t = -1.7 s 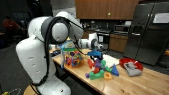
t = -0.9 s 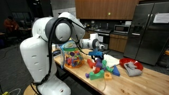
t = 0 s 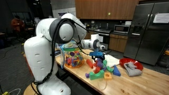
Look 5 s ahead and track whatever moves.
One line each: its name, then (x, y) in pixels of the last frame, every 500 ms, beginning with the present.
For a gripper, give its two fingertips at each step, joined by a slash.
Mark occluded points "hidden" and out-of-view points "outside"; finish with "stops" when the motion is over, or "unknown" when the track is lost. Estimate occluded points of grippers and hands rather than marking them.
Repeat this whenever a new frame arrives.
purple foam block: (100, 63) (100, 63) (100, 63) (100, 62) (98, 57) (94, 50) (91, 50) (91, 49) (91, 45) (90, 41) (88, 38)
small red block: (95, 64) (96, 64) (95, 63) (95, 62) (93, 57) (89, 51) (86, 51) (86, 50) (87, 46) (85, 42) (83, 39)
gripper: (102, 62)/(95, 62) (103, 63)/(96, 63) (103, 62)/(97, 62) (102, 62)/(97, 62) (101, 57)/(95, 57) (97, 51)/(91, 51) (92, 50)/(87, 50) (92, 50)/(88, 50) (93, 47)/(88, 47) (92, 41)/(87, 41) (90, 37)/(86, 38)

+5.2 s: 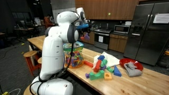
purple foam block: (87, 37) (83, 36) (79, 38) (78, 43) (77, 48) (76, 53) stops
small red block: (82, 38) (78, 38) (75, 40) (74, 44) hidden hidden hidden hidden hidden hidden hidden
gripper: (89, 36)/(84, 37) (85, 35)/(80, 36) (81, 37)/(77, 38) (80, 41)/(75, 42) (81, 43)/(76, 44) (81, 43)/(76, 44) (81, 43)/(76, 44) (81, 43)/(76, 44) (81, 43)/(76, 44) (82, 43)/(76, 43) (86, 43)/(81, 43)

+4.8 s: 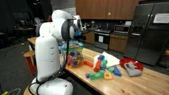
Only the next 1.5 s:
gripper: (84, 43)/(79, 43) (88, 44)/(84, 43) (91, 48)/(87, 47) (93, 51)/(89, 49)

